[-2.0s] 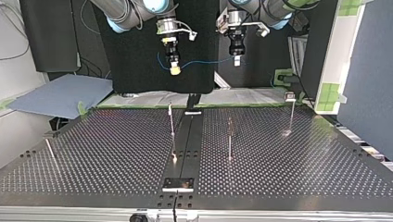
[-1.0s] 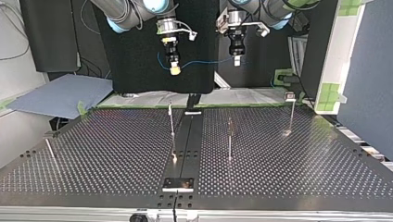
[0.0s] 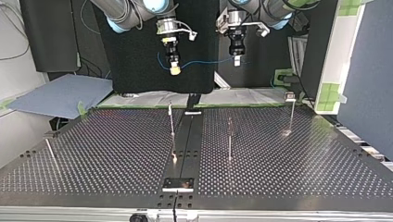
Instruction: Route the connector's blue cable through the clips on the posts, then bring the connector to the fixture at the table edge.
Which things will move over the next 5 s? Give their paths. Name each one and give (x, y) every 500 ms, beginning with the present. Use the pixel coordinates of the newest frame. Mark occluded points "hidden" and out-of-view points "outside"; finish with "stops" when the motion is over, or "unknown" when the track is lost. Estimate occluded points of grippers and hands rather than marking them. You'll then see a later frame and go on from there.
blue cable with connector: (200, 62) (200, 62) (200, 62) (201, 61) (203, 58) (206, 56) (208, 54) (205, 61) (203, 70) (199, 79) (196, 87)
robot's left gripper: (237, 64) (237, 64) (237, 64) (237, 64) (237, 64) (242, 60) (250, 50) (245, 58) (243, 68) (243, 76) (245, 86)
robot's right gripper: (176, 70) (176, 70) (176, 70) (176, 70) (182, 63) (182, 63) (182, 63) (178, 70) (178, 77) (162, 91) (154, 95)

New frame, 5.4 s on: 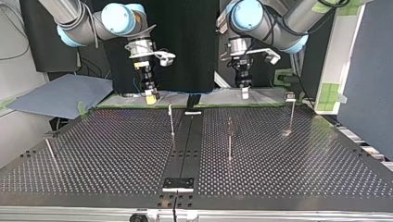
blue cable with connector: (194, 94) (196, 102) (198, 108) (200, 111) (201, 114) (201, 116) (199, 120) (197, 124) stops
robot's left gripper: (245, 97) (248, 110) (253, 119) (257, 125) (257, 131) (260, 136) (260, 143) (264, 147) (262, 145) (256, 142) (253, 135)
robot's right gripper: (153, 99) (154, 106) (155, 109) (155, 111) (155, 112) (157, 113) (152, 120) (143, 125) stops

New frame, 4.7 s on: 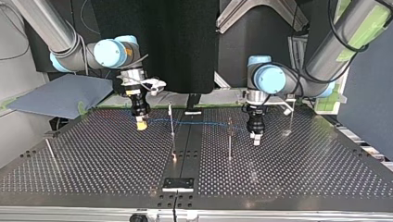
robot's left gripper: (255, 140) (251, 130) (247, 123) (244, 114) (244, 113) (240, 112) (240, 111) (236, 110) (221, 110) (206, 112) (209, 117)

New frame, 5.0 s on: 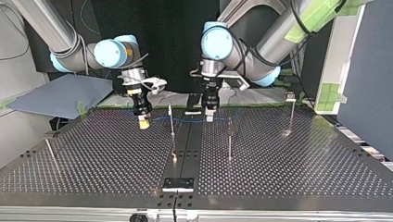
blue cable with connector: (194, 121) (194, 121) (194, 121) (194, 121) (194, 121) (193, 121) (193, 113) (191, 103) (191, 94) (191, 90) (190, 89)
robot's left gripper: (209, 117) (215, 122) (213, 128) (215, 128) (211, 128) (210, 128) (208, 117) (202, 109) (198, 100) (196, 96) (194, 95)
robot's right gripper: (146, 123) (146, 123) (146, 122) (146, 122) (146, 122) (145, 122) (146, 118) (145, 109) (142, 101) (137, 95) (137, 93)

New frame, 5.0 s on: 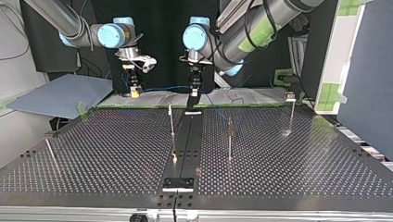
blue cable with connector: (190, 89) (190, 90) (190, 92) (189, 94) (188, 97) (188, 101) (188, 104) (187, 107) (187, 110) stops
robot's left gripper: (194, 95) (194, 95) (192, 97) (191, 100) (190, 101) (189, 105) (189, 110) (189, 111) (190, 115) (191, 118) (186, 116)
robot's right gripper: (137, 93) (134, 94) (131, 95) (130, 99) (126, 101) (125, 101) (124, 104) (123, 105) (121, 108) (119, 110) (119, 110)

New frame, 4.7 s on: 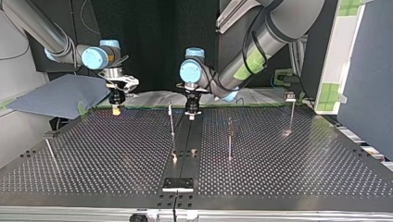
robot's left gripper: (192, 118) (184, 114) (186, 109) (180, 108) (178, 104) (175, 102) (171, 101) (171, 101) (169, 94) (174, 94) (180, 92)

